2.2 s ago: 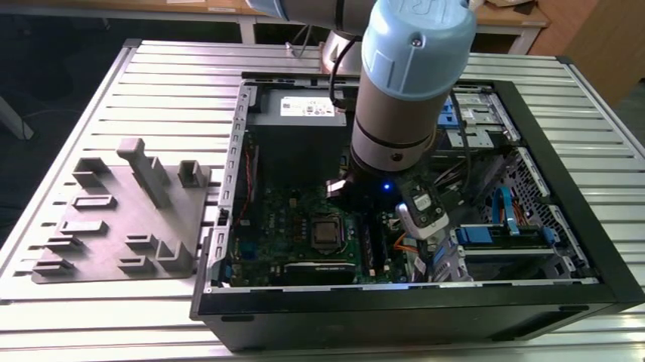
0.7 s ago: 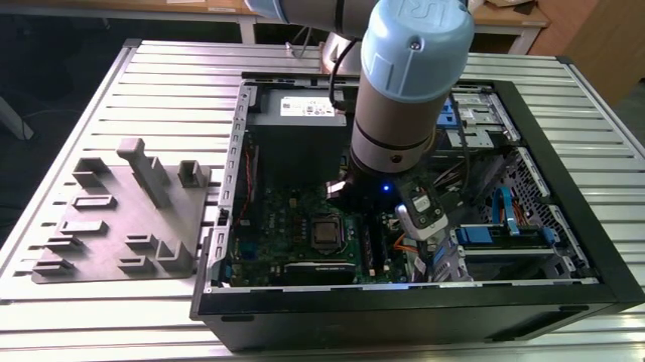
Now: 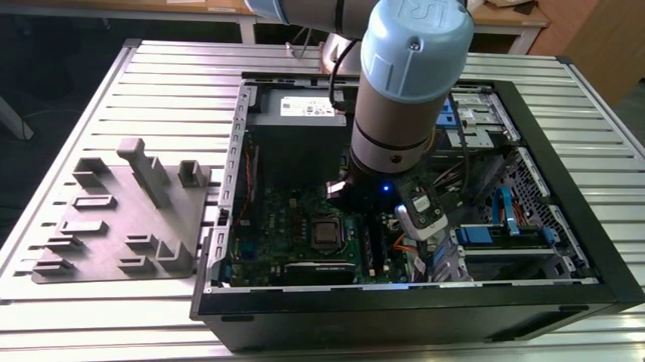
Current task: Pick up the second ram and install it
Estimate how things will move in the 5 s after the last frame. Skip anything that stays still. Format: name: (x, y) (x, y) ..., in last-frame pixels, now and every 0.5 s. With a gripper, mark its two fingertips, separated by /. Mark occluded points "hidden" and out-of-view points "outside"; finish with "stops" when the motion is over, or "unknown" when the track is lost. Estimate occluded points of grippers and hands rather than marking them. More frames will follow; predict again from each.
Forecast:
gripper: (368, 224)/(368, 224) (368, 224)/(368, 224) (370, 224)/(367, 224) (370, 224)/(367, 224) (372, 219)/(368, 219) (374, 213)/(370, 213) stops

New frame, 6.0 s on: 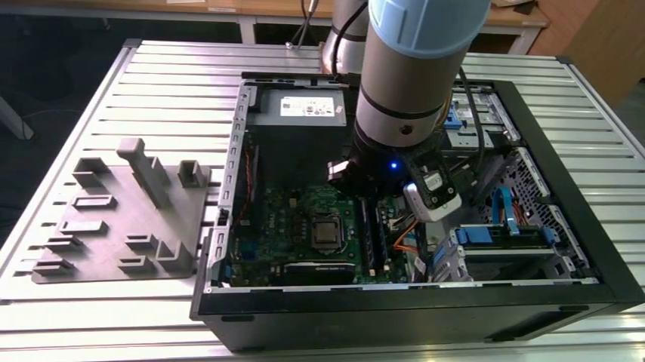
gripper: (373, 210)/(373, 210) (372, 208)/(372, 208) (371, 202)/(371, 202) (370, 197)/(370, 197) stops

